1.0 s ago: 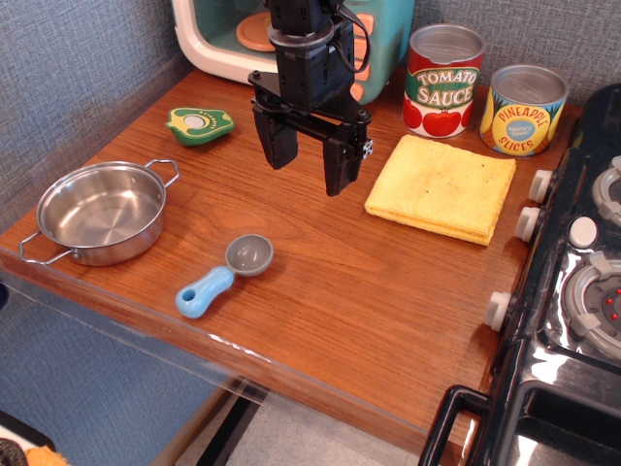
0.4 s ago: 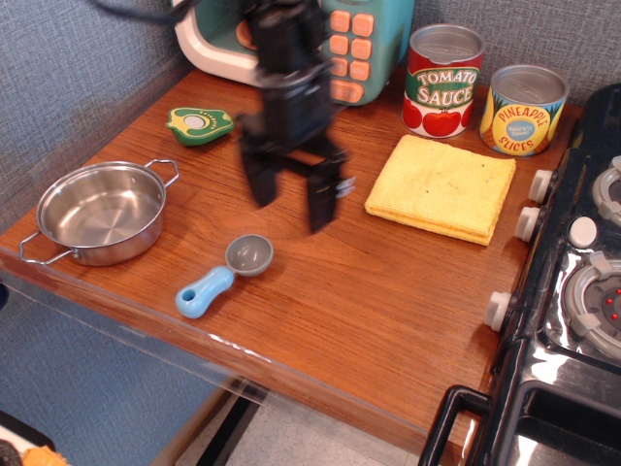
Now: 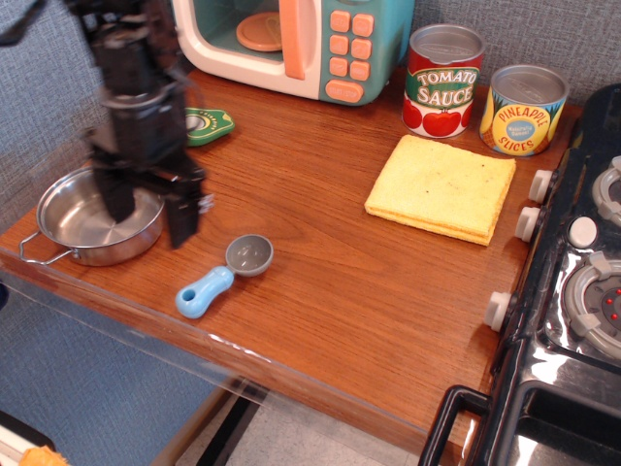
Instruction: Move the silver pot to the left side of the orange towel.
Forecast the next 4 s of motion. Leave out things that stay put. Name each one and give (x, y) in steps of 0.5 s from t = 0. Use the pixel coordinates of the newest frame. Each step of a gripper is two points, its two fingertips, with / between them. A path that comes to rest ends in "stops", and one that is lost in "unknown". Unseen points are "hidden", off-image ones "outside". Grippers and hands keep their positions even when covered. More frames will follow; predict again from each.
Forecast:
silver pot: (101, 213) (101, 213) (101, 213) (90, 222) (138, 180) (221, 133) (275, 150) (276, 152) (280, 155)
black robot gripper: (121, 219)/(180, 246) (102, 236)/(159, 264) (113, 250)/(154, 276) (121, 250)/(139, 260) (179, 207)/(192, 214) (262, 164)/(274, 170) (307, 180)/(317, 184) (292, 166)/(319, 180) (274, 139)/(327, 168)

